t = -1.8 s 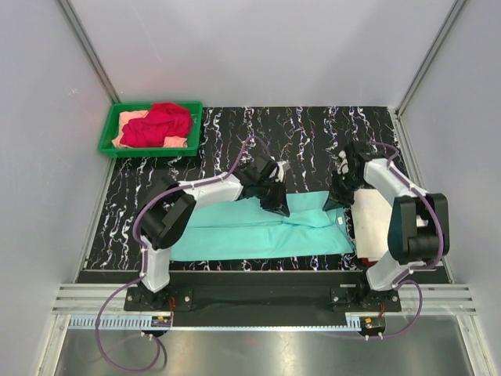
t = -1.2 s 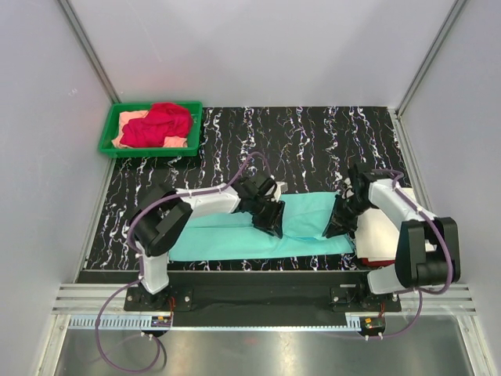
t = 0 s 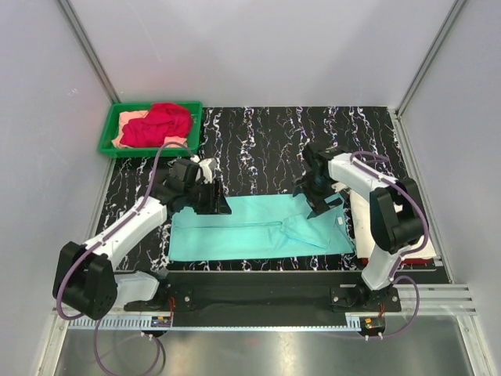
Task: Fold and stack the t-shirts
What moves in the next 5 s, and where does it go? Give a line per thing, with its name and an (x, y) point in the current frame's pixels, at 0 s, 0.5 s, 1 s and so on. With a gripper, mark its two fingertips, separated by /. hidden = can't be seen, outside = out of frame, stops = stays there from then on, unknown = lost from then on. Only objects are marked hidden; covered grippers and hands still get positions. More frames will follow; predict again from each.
turquoise t-shirt: (262, 227) (262, 227) (250, 209) (245, 190) (254, 193) (277, 202) (288, 206) (290, 207) (282, 186) (277, 178) (277, 178)
robot's left gripper: (221, 211)/(231, 211) (218, 203)/(229, 203) (207, 201)/(220, 199) (223, 199)/(247, 203) (222, 193)/(242, 201) (247, 207)/(268, 204) (277, 206)/(298, 198) (215, 196)/(236, 188) (206, 225)/(226, 219) (231, 227)/(246, 222) (242, 237)/(253, 233)
robot's right gripper: (297, 198)/(310, 218) (294, 215)/(308, 233) (282, 184)/(299, 198) (263, 132)/(285, 134) (299, 142)/(322, 148) (308, 164)/(331, 172) (306, 162)/(328, 170) (287, 176)/(310, 179) (275, 154)/(294, 156) (281, 159)/(305, 159) (307, 225)/(321, 231)

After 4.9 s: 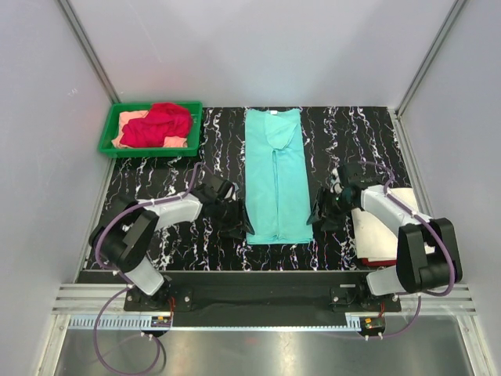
turquoise t-shirt: (277, 178) (277, 178) (277, 178) (278, 181) (273, 197) (272, 184) (272, 176) (272, 170) (273, 167) stops
robot's left gripper: (243, 236)/(254, 232) (245, 237)/(255, 233) (247, 238)/(253, 235) (251, 238)/(251, 238) (243, 261)/(243, 261) (252, 226)/(252, 226) (249, 181)/(249, 181) (246, 176)/(246, 176) (245, 173)/(251, 168) (229, 164)/(242, 160) (239, 172)/(251, 171)
robot's right gripper: (308, 222)/(321, 227) (304, 227)/(317, 233) (302, 229)/(313, 236) (307, 239)/(307, 239) (303, 255)/(303, 255) (301, 235)/(301, 235) (301, 181)/(301, 181) (297, 175)/(297, 175) (295, 168)/(298, 170) (302, 155)/(313, 163) (301, 159)/(312, 166)

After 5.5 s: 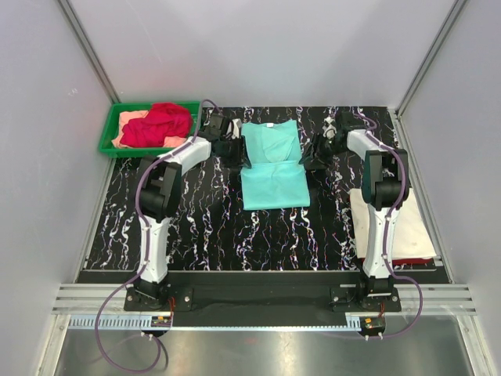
turquoise t-shirt: (274, 166) (273, 164) (272, 164) (272, 163) (274, 160) (281, 154) (282, 155) (279, 162) (274, 174) (264, 196) (264, 197)
robot's left gripper: (243, 167)/(250, 166) (246, 164)/(247, 164) (239, 148)/(245, 147) (258, 169)/(259, 168) (258, 166)/(258, 166) (257, 160)/(257, 160) (259, 156)/(259, 156) (269, 186)/(269, 186) (255, 213)/(255, 213) (251, 216)/(252, 215) (250, 201)/(250, 201)
robot's right gripper: (300, 163)/(307, 168) (303, 161)/(303, 161) (301, 155)/(306, 159) (269, 169)/(269, 169) (277, 162)/(277, 163) (282, 153)/(284, 157) (288, 151)/(292, 156) (290, 190)/(290, 190) (287, 214)/(287, 214) (279, 214)/(279, 214) (285, 202)/(285, 202)

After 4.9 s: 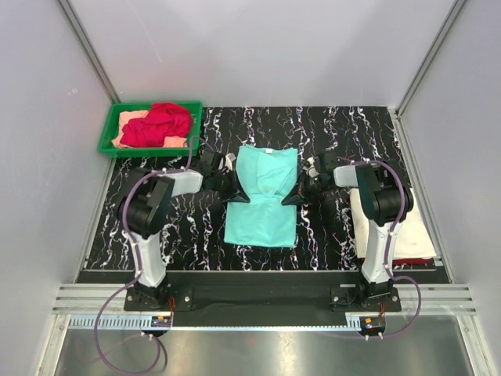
robot's left gripper: (250, 200)/(250, 200) (246, 200)/(247, 199) (246, 200)/(247, 200) (239, 204)/(242, 203) (241, 195)/(244, 195) (216, 180)/(234, 178) (209, 243)/(222, 235) (215, 243)/(227, 233) (221, 244)/(229, 235) (224, 243)/(227, 240) (226, 243)/(227, 242)
robot's right gripper: (283, 203)/(283, 203) (295, 198)/(298, 200) (292, 205)/(292, 206) (300, 207)/(301, 208) (290, 197)/(292, 198) (298, 200)/(309, 205) (293, 235)/(306, 244) (291, 238)/(303, 248) (287, 239)/(298, 250) (286, 240)/(295, 249) (290, 243)/(291, 244)

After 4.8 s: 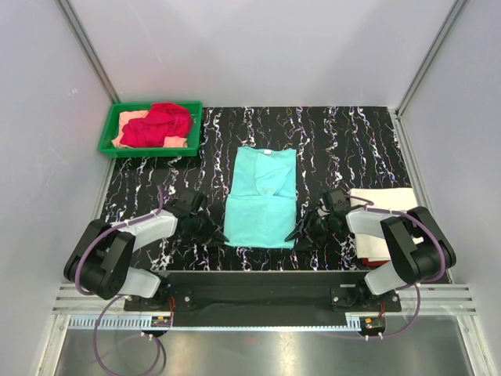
turquoise t-shirt: (262, 198) (262, 213) (262, 227) (264, 223) (266, 200) (269, 180) (269, 189) (269, 212) (266, 229) stops
robot's left gripper: (225, 243)/(227, 241) (224, 243)/(224, 243) (222, 272)/(222, 272) (231, 248)/(231, 248) (233, 200)/(233, 200) (240, 171)/(240, 171) (237, 177)/(237, 177) (219, 229)/(219, 229) (204, 255)/(219, 248) (218, 215)/(234, 211) (222, 212)/(238, 210)
robot's right gripper: (286, 240)/(293, 248) (291, 244)/(291, 244) (296, 273)/(296, 273) (290, 262)/(290, 262) (289, 215)/(289, 215) (292, 187)/(292, 187) (294, 195)/(294, 195) (289, 258)/(289, 258) (283, 279)/(289, 283) (288, 230)/(301, 239) (300, 208)/(315, 213)

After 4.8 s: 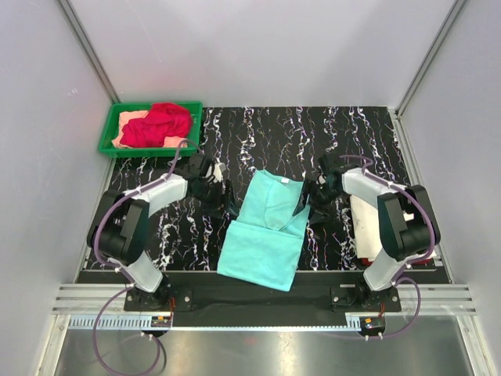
turquoise t-shirt: (266, 230) (264, 226) (261, 224) (261, 224) (261, 224) (261, 222) (262, 220) (264, 217) (269, 217) (272, 218) (273, 217)
robot's left gripper: (222, 216)/(238, 213) (220, 214)/(235, 211) (222, 219)/(234, 217) (226, 227)/(234, 226) (221, 227)/(232, 225) (233, 223)/(233, 223) (240, 217)/(240, 217) (237, 214)/(238, 214) (226, 201)/(233, 200) (242, 213)/(244, 213) (236, 211)/(239, 211)
robot's right gripper: (295, 215)/(310, 222) (291, 194)/(304, 199) (287, 193)/(302, 197) (293, 229)/(302, 233) (288, 226)/(297, 230) (290, 225)/(291, 225) (292, 220)/(292, 220) (296, 224)/(296, 224) (296, 216)/(303, 218) (299, 222)/(300, 222) (298, 216)/(302, 217)

